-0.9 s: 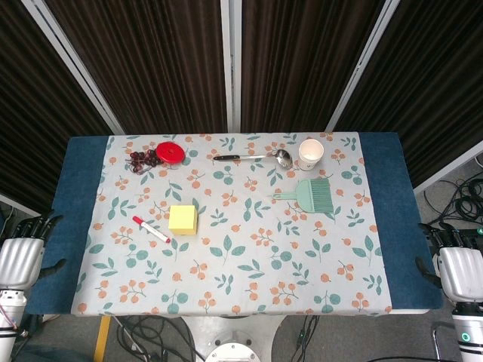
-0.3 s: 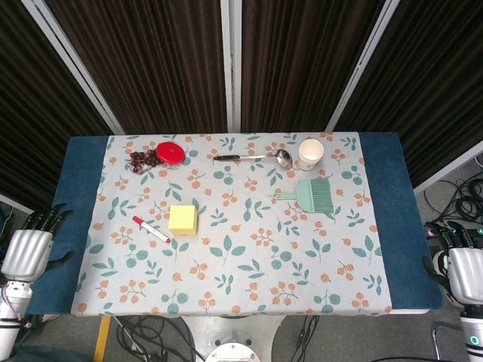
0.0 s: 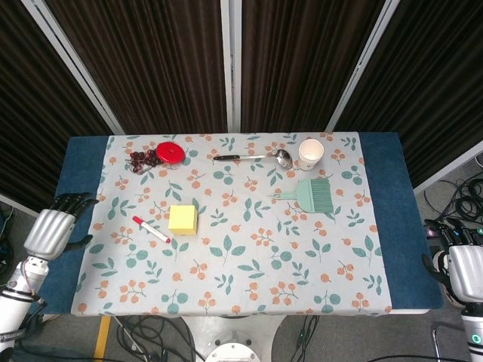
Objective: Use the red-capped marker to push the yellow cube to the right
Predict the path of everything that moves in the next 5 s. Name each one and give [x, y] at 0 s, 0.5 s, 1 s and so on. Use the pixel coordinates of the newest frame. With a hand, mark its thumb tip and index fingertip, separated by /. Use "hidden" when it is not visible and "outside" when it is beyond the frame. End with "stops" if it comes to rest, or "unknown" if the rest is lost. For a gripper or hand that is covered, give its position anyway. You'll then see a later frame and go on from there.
red-capped white marker: [152, 229] [152, 229] [152, 229] [152, 229] [151, 230] [151, 230] [151, 230] [150, 232] [148, 233] [135, 229] [147, 222]
left robot hand: [91, 236]/[98, 201] [125, 232]/[138, 204] [142, 235]/[156, 214] [144, 239]/[153, 224] [146, 237]/[153, 224] [148, 234]/[155, 224] [150, 234]/[155, 227] [150, 235]/[154, 228] [146, 237]/[150, 227] [133, 233]/[134, 224] [146, 226]/[148, 217]
right robot hand: [423, 255]/[425, 221] [423, 256]/[424, 222] [423, 256]/[424, 222] [424, 258]/[425, 224] [426, 259]/[428, 225] [428, 260]/[431, 225] [428, 260]/[431, 225] [427, 260]/[431, 225] [427, 259]/[430, 225] [427, 259]/[430, 225] [431, 260]/[435, 225]

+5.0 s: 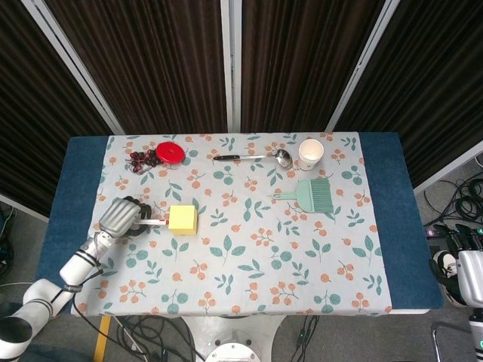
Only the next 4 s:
red-capped white marker: [147, 222] [176, 219] [191, 212] [208, 207] [229, 205] [233, 201] [184, 210] [168, 225] [168, 224]
yellow cube: [183, 219] [208, 217] [225, 211] [241, 207] [261, 205] [266, 204] stops
left robot hand: [146, 226]/[148, 217] [174, 223]/[177, 214] [190, 216]/[193, 207] [206, 212]/[209, 203] [227, 209]/[231, 200] [231, 205]/[235, 196] [183, 214]/[186, 205] [155, 227]/[160, 214] [118, 221]/[123, 194]
right robot hand: [431, 260]/[435, 225] [436, 262]/[441, 228] [440, 264]/[446, 231] [443, 264]/[448, 230] [447, 267]/[454, 232] [451, 268]/[460, 234] [442, 266]/[451, 234] [439, 266]/[448, 235] [443, 266]/[451, 232]

